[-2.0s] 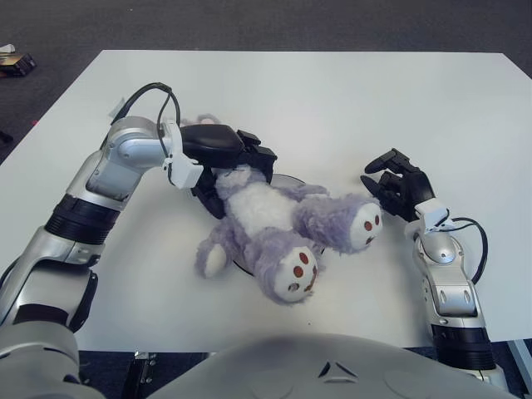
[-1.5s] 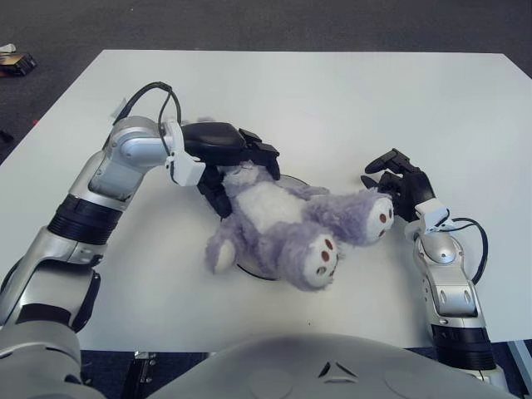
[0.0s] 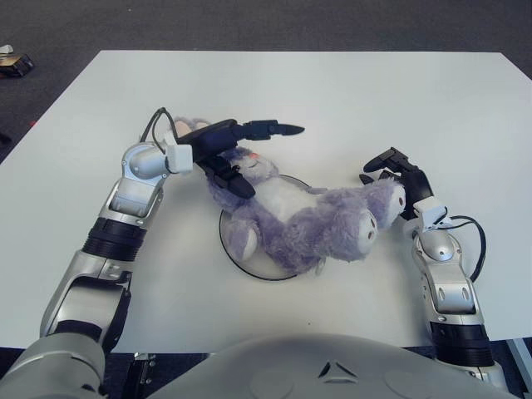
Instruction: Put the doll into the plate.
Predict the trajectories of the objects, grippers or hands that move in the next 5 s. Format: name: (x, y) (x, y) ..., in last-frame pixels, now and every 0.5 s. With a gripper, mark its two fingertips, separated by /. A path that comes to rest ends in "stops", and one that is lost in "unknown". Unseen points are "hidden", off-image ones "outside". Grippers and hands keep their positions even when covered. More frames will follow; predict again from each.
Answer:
left gripper: (253, 195)/(304, 130) (240, 179)/(294, 101) (236, 181)/(287, 86) (234, 148)/(250, 46) (225, 97)/(218, 54) (235, 104)/(223, 83) (244, 126)/(232, 99) (248, 134)/(239, 105) stops
right gripper: (359, 175)/(363, 170) (360, 175)/(365, 169) (360, 174)/(365, 168) (360, 173)/(364, 167) (364, 170)/(369, 164) (379, 166)/(384, 161) (392, 160)/(397, 157) (397, 157)/(401, 154) (400, 171)/(407, 161) (401, 179)/(410, 164) (401, 176)/(409, 163)

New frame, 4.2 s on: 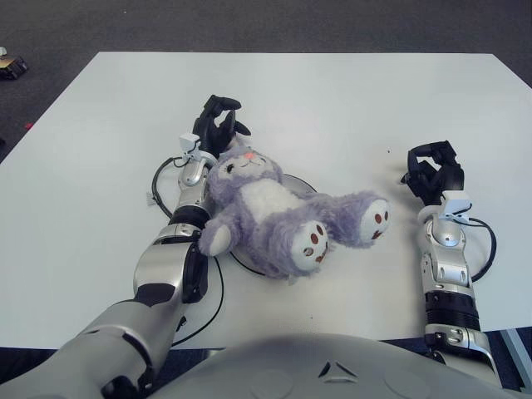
left gripper: (250, 134)/(241, 106) (250, 135)/(241, 106) (249, 136)/(240, 107) (250, 136)/(241, 108) (250, 138)/(242, 108) (247, 139)/(241, 106) (234, 134)/(223, 101) (228, 128)/(213, 95) (224, 125)/(206, 93) (217, 130)/(199, 99) (215, 139)/(199, 109)
right gripper: (402, 180)/(410, 165) (401, 178)/(409, 164) (401, 175)/(409, 162) (398, 177)/(406, 164) (395, 179)/(403, 165) (389, 178)/(395, 165) (379, 176)/(383, 162) (374, 175)/(379, 160) (370, 175)/(376, 160) (367, 172)/(373, 157) (366, 170)/(372, 155)

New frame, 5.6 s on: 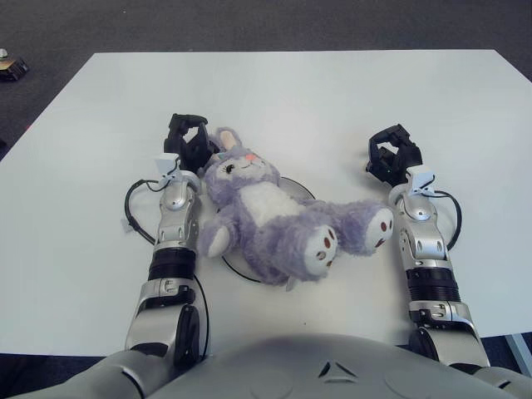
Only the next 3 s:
purple plush rabbit doll: (278, 215) (275, 215) (273, 215) (275, 214) (282, 213) (289, 210) (287, 211)
left gripper: (219, 150)/(207, 122) (219, 152)/(208, 124) (220, 153)/(210, 124) (221, 151)/(212, 122) (214, 144)/(202, 115) stops

